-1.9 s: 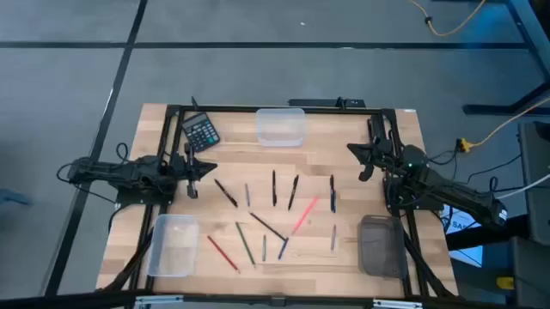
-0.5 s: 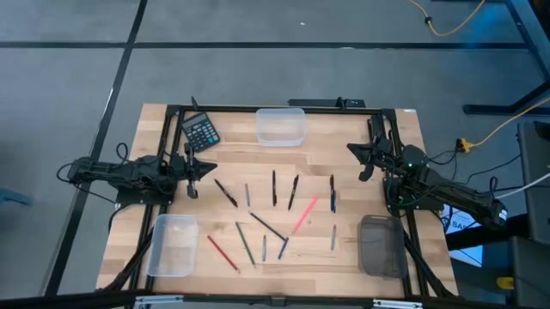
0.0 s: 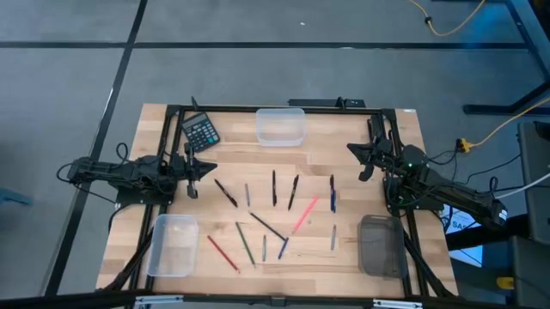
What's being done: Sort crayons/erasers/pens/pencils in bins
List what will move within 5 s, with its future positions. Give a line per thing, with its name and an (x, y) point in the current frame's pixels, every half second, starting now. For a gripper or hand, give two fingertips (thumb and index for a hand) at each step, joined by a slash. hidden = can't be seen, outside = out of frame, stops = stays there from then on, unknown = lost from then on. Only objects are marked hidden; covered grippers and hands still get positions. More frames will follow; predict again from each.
robot's left gripper: (217, 166)/(217, 166) (217, 166)/(217, 166) (217, 166)/(217, 166) (218, 166)/(218, 166) (218, 166)/(218, 166) (217, 165)/(217, 165) (216, 161)/(216, 161) (216, 157)/(216, 160) (209, 143)/(212, 147) (205, 140)/(208, 143) (212, 149)/(215, 153)
robot's right gripper: (347, 145)/(347, 144) (347, 145)/(347, 144) (347, 145)/(347, 144) (347, 145)/(347, 144) (352, 139)/(352, 138) (355, 129)/(355, 129) (359, 121)/(360, 121) (345, 130)/(346, 130) (332, 121)/(333, 120) (310, 126)/(311, 124) (304, 150)/(309, 144)

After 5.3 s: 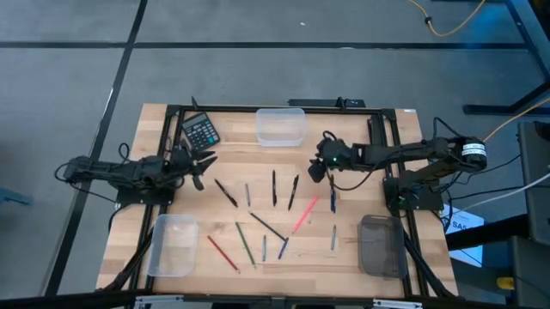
black pen: (332, 191) (332, 191) (332, 191) hidden hidden hidden hidden (289, 128) (287, 124) hidden hidden
blue crayon: (334, 201) (334, 201) (334, 201) (339, 194) (348, 179) (360, 158) (365, 150) stops
human hand: outside outside outside outside outside (294, 306)/(297, 300) (300, 300)/(304, 296) (303, 293)/(311, 290) (299, 290)/(310, 284) outside outside
robot's left gripper: (216, 154)/(218, 158) (225, 165)/(226, 169) (228, 168)/(229, 172) (236, 169)/(237, 173) (249, 167)/(250, 171) (253, 168)/(255, 172) (251, 168)/(253, 173) (254, 169)/(255, 174) (251, 167)/(253, 172) (250, 170)/(251, 174) (249, 176)/(251, 180)
robot's right gripper: (310, 162)/(316, 156) (327, 178)/(333, 174) (329, 184)/(336, 179) (329, 184)/(330, 182) (299, 145)/(300, 144) (268, 115)/(269, 113) (274, 124)/(274, 122) (277, 127)/(277, 125) (279, 123)/(281, 117) (277, 132)/(278, 124) (274, 145)/(276, 136)

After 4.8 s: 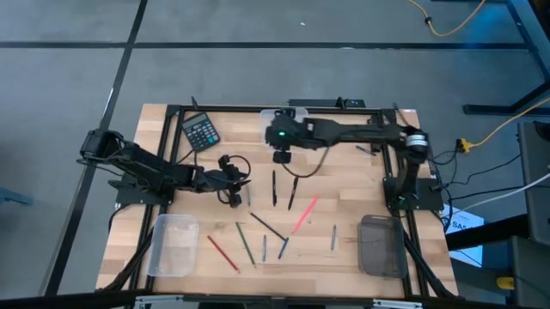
black pen: (274, 188) (274, 188) (274, 188) (274, 188) hidden hidden hidden hidden (273, 152) (284, 119) (284, 122)
robot's left gripper: (249, 177)/(251, 181) (257, 178)/(258, 182) (256, 176)/(259, 182) (260, 171)/(263, 178) (260, 171)/(263, 178) (258, 171)/(261, 178) (257, 171)/(259, 177) (251, 165)/(254, 171) stops
robot's right gripper: (271, 137)/(273, 128) (275, 171)/(277, 162) (275, 197)/(276, 188) (267, 185)/(270, 178) (269, 189)/(273, 183) (273, 188)/(277, 181) (279, 189)/(284, 183) (273, 183)/(274, 182) (271, 151)/(272, 149) (281, 119)/(282, 117) (281, 123)/(282, 120)

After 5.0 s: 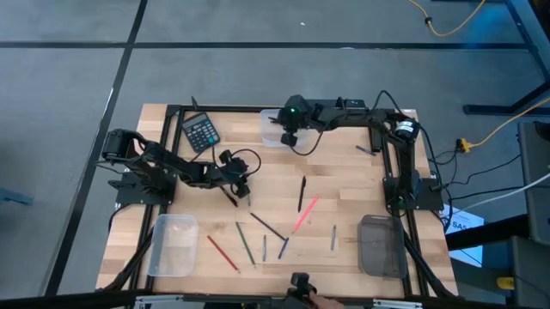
black pen: (302, 194) (302, 194) (302, 194) (302, 194) (302, 194) hidden hidden (285, 120) stops
robot's left gripper: (249, 167)/(252, 173) (249, 167)/(252, 173) (251, 170)/(254, 176) (254, 167)/(257, 173) (255, 168)/(257, 174) (255, 169)/(257, 175) (255, 169)/(258, 175) (255, 170)/(258, 176) (254, 165)/(257, 171) (258, 171)/(260, 177) (259, 176)/(261, 183)
robot's right gripper: (281, 123)/(282, 120) (282, 122)/(285, 115) (293, 167)/(292, 159) (309, 189)/(304, 184) (303, 194)/(298, 190) (294, 191)/(293, 189) (281, 137)/(281, 135) (286, 124)/(286, 122) (288, 127)/(289, 122) (308, 144)/(310, 137) (303, 168)/(306, 162)

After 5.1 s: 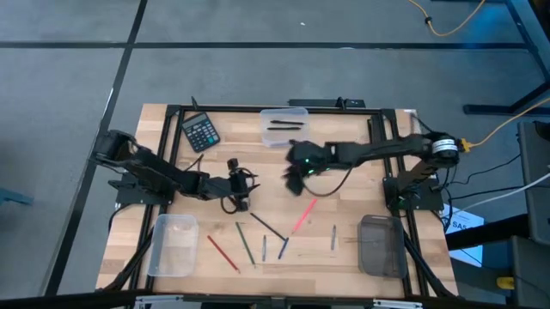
black pen: (226, 193) (226, 193) (225, 196) (219, 209) (219, 208) (225, 200) (238, 185) (240, 178) (249, 161) (258, 144) (284, 129)
grey crayon: (247, 195) hidden (248, 195) (248, 196) (247, 195) hidden hidden (287, 190) (299, 189) (311, 188) (311, 188)
robot's left gripper: (258, 176)/(260, 183) (228, 160)/(232, 166) (222, 157)/(227, 163) (221, 159)/(225, 165) stops
robot's right gripper: (279, 178)/(282, 172) (229, 189)/(231, 183) (226, 196)/(228, 190) (216, 213)/(215, 206) (222, 211)/(222, 204) (231, 200)/(231, 198) (250, 177)/(250, 177) (243, 185)/(243, 181) (247, 183)/(248, 182) (262, 145)/(262, 143) (288, 128)/(288, 126)

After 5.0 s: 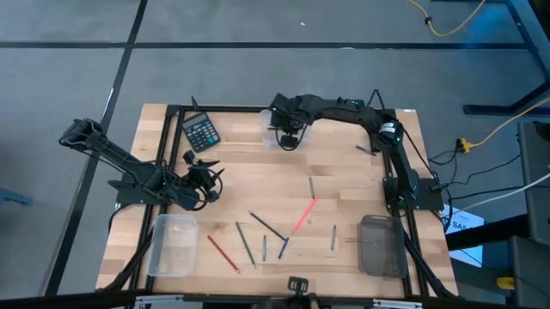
robot's left gripper: (220, 162)/(224, 169) (220, 161)/(224, 168) (222, 170)/(225, 177) (226, 173)/(229, 179) (226, 168)/(230, 175) stops
robot's right gripper: (288, 128)/(288, 126) (289, 133)/(290, 128) (320, 139)/(322, 133) (348, 145)/(351, 140) (355, 153)/(358, 149) (355, 149)/(359, 145) (358, 151)/(360, 148) (357, 151)/(358, 150) (341, 154)/(342, 152) (315, 155)/(316, 154) (283, 163)/(284, 161)

